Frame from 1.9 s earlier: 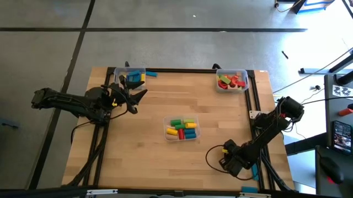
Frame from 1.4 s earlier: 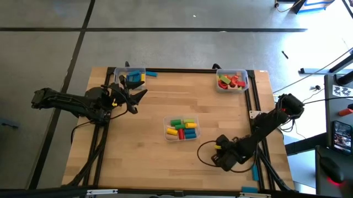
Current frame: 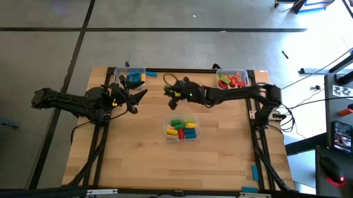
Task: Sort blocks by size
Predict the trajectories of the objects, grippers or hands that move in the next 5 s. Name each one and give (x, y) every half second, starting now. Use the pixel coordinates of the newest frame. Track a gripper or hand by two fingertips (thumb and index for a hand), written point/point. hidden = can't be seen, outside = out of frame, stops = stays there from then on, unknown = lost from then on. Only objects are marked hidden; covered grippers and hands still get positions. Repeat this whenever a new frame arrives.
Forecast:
robot's right gripper: (166, 91)/(168, 88) (149, 77)/(151, 75) (135, 69)/(137, 68) (135, 72)/(139, 68) (141, 70)/(145, 63) (165, 80)/(169, 71) (192, 119)/(195, 110) (207, 151)/(210, 142) (236, 168)/(239, 159) (254, 175)/(255, 168) (257, 173)/(257, 172)

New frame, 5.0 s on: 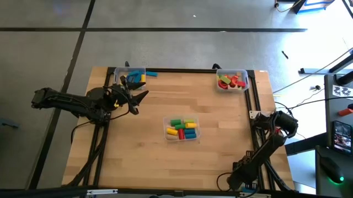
long blue block: hidden hidden (239, 166) (231, 157) hidden hidden hidden hidden hidden hidden hidden
robot's right gripper: (257, 173)/(257, 172) (256, 172)/(256, 172) (243, 167)/(243, 166) (236, 156)/(236, 156) (234, 164)/(240, 159) (231, 155)/(238, 153) (225, 155)/(231, 154) (227, 154)/(233, 153) (225, 155)/(231, 154) (226, 153)/(230, 153) (225, 152)/(228, 152)

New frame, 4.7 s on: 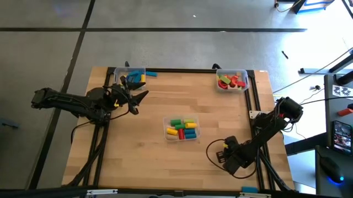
long blue block: hidden hidden hidden (224, 153) (223, 153) (222, 153) (222, 153) (223, 151) (218, 143) (199, 123) (177, 98)
robot's right gripper: (227, 153)/(229, 152) (225, 152)/(228, 152) (225, 152)/(227, 151) (221, 154)/(226, 152) (221, 157)/(226, 153) (220, 155)/(225, 150) (222, 153)/(224, 150) (222, 152)/(225, 149) (217, 145)/(220, 142) (198, 124)/(201, 121) (174, 99)/(175, 95)

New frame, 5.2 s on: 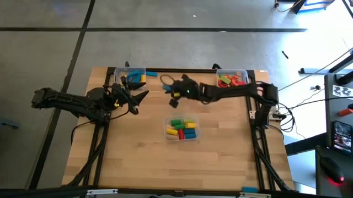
long blue block: (168, 89) (154, 81) (140, 74) (137, 74) (137, 77) stops
robot's left gripper: (146, 83)/(148, 91) (146, 83)/(148, 91) (146, 83)/(148, 91) (146, 83)/(148, 91) (146, 85)/(149, 92) (143, 90)/(145, 98) stops
robot's right gripper: (167, 91)/(169, 87) (152, 79)/(154, 76) (136, 72)/(138, 69) (135, 72)/(139, 68) (138, 68)/(143, 62) (158, 79)/(161, 70) (185, 112)/(188, 103) (205, 151)/(207, 141) (236, 182)/(237, 172) (246, 188)/(247, 179) (247, 188)/(247, 179)

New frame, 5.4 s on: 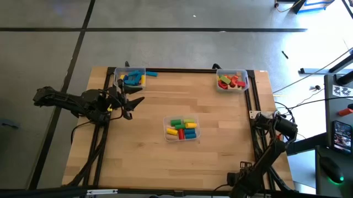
long blue block: hidden hidden hidden (222, 157) (222, 156) (222, 154) (221, 152) (221, 152) (221, 153) (223, 150) (221, 141)
robot's left gripper: (142, 89)/(144, 97) (142, 89)/(144, 97) (142, 89)/(144, 97) (142, 89)/(144, 97) (142, 88)/(144, 97) (148, 91)/(149, 99) (149, 93)/(151, 100) stops
robot's right gripper: (246, 188)/(246, 178) (241, 176)/(241, 167) (227, 161)/(228, 153) (222, 164)/(226, 156) (220, 163)/(225, 156) (224, 164)/(227, 157) (223, 159)/(226, 152) (218, 155)/(221, 148) (219, 153)/(220, 150) (221, 152)/(223, 148) (221, 142)/(223, 138)

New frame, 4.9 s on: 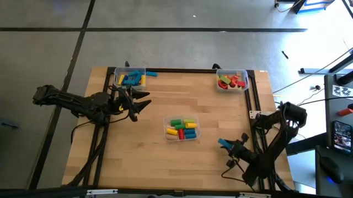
long blue block: (225, 144) (207, 129) (190, 108) (173, 88) (156, 84) (149, 81) (143, 78) (140, 77) (140, 79) stops
operator's hand: outside outside outside outside outside outside (165, 194)/(163, 184) (184, 193)/(184, 183) (205, 183)/(207, 172) (211, 176)/(214, 166) (213, 176)/(216, 166)
robot's left gripper: (150, 94)/(151, 101) (150, 96)/(152, 103) (149, 94)/(152, 101) (149, 89)/(152, 96) (141, 75)/(145, 82) (140, 74)/(144, 80) (139, 73)/(144, 79) (138, 73)/(143, 78) (145, 70)/(149, 73) (152, 69)/(152, 69) (153, 70)/(153, 70)
robot's right gripper: (222, 145)/(224, 141) (210, 133)/(212, 129) (185, 109)/(186, 105) (172, 89)/(174, 85) (147, 82)/(148, 78) (136, 75)/(138, 71) (139, 75)/(142, 69) (165, 64)/(167, 57) (184, 56)/(186, 49) (190, 51)/(193, 45) (189, 53)/(191, 47)

